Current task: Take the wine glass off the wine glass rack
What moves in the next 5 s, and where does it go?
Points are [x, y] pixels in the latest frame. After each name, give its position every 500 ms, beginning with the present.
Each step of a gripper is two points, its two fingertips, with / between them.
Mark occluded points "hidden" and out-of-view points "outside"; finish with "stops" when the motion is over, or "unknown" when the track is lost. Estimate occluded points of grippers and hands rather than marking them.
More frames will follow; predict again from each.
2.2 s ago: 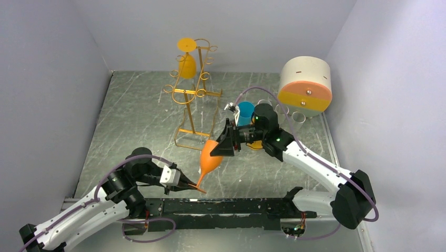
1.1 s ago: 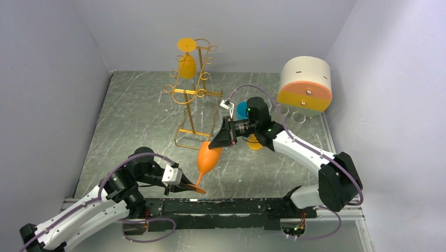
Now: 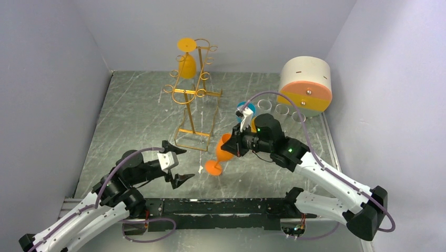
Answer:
orange wine glass: [222, 154] [252, 148] [271, 146] [274, 144] stops
robot's left gripper: [187, 151]/[194, 173] [185, 149]/[194, 170] [185, 149]/[194, 170] [185, 149]/[194, 170] [185, 148]/[194, 169] [180, 144]/[192, 162] [166, 135]/[186, 140] [142, 130]/[160, 122] [129, 92]/[142, 83] [136, 56]/[148, 50] [171, 49]/[176, 44]
robot's right gripper: [222, 146]/[223, 146] [253, 139]/[253, 139] [267, 140]/[267, 140] [273, 134]/[274, 134] [267, 133]/[275, 134] [264, 129]/[274, 130] [241, 131]/[250, 129] [238, 132]/[247, 130] [240, 125]/[251, 123] [239, 128]/[250, 126] [240, 130]/[251, 128]

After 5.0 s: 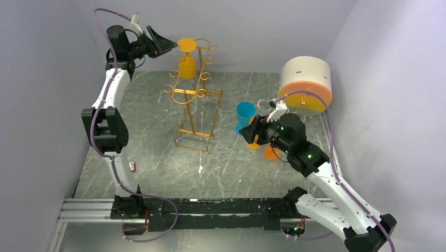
yellow wine glass: [187, 59] [187, 59] [187, 59] [188, 58] [187, 54] [184, 51] [180, 50] [168, 53] [144, 81] [151, 123] [168, 143]
robot's left gripper: [172, 49]/[178, 45] [178, 47]/[181, 43] [181, 45]/[183, 42] [185, 44]/[185, 44] [185, 43]/[185, 43] [178, 42]/[179, 42] [175, 40]/[175, 39] [162, 43]/[162, 43] [138, 76]/[139, 76] [144, 118]/[144, 118] [167, 142]/[167, 142]
robot's right gripper: [240, 130]/[251, 128] [239, 131]/[250, 129] [240, 131]/[251, 130] [240, 132]/[251, 131] [240, 132]/[251, 131] [240, 133]/[252, 131] [240, 133]/[252, 131] [241, 133]/[252, 132] [238, 132]/[248, 130] [228, 137]/[236, 137] [220, 138]/[226, 136]

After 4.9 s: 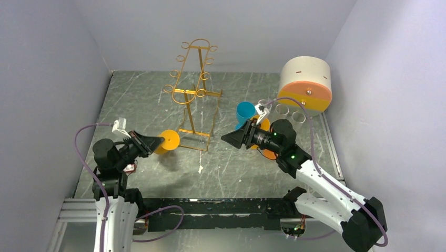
yellow wine glass: [167, 142] [180, 152] [193, 159] [200, 160] [203, 158] [203, 157] [203, 155] [203, 152] [203, 154] [203, 157] [206, 161]
robot's left gripper: [163, 138]/[163, 138] [172, 148]/[172, 148] [190, 158]/[190, 158] [195, 159]/[195, 159] [199, 165]/[201, 166] [203, 167]/[203, 167] [199, 165]/[199, 166] [196, 175]/[196, 176] [195, 180]/[194, 181] [195, 182]/[194, 183] [194, 185]/[194, 186]
robot's right gripper: [222, 137]/[228, 135] [211, 148]/[217, 146] [200, 156]/[204, 154] [203, 158]/[203, 158] [206, 157]/[206, 157] [209, 157]/[211, 154] [223, 141]/[229, 137] [228, 137]/[239, 134] [216, 144]/[227, 138] [214, 141]/[225, 133] [210, 153]/[213, 145]

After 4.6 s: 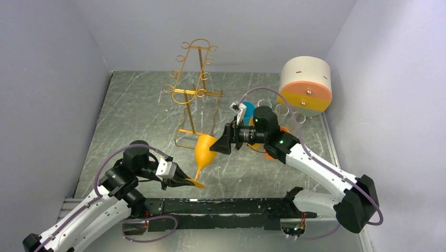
yellow wine glass: [203, 158] [207, 162] [209, 161] [211, 160] [213, 159] [221, 151] [236, 146] [243, 145] stops
robot's left gripper: [195, 183]/[194, 184] [194, 186]/[194, 186] [195, 185]/[194, 186] [195, 180]/[193, 189] [195, 171]/[192, 190] [172, 142]/[185, 163] [174, 142]/[187, 160] [174, 141]/[187, 160] [174, 141]/[188, 159] [170, 140]/[186, 153] [154, 137]/[174, 137]
robot's right gripper: [210, 148]/[218, 140] [210, 153]/[211, 147] [215, 149]/[215, 148] [216, 150]/[216, 150] [216, 150]/[217, 150] [218, 146]/[218, 146] [232, 140]/[232, 140] [236, 141]/[236, 140] [234, 142]/[237, 141] [231, 140]/[240, 137] [231, 124]/[251, 119]

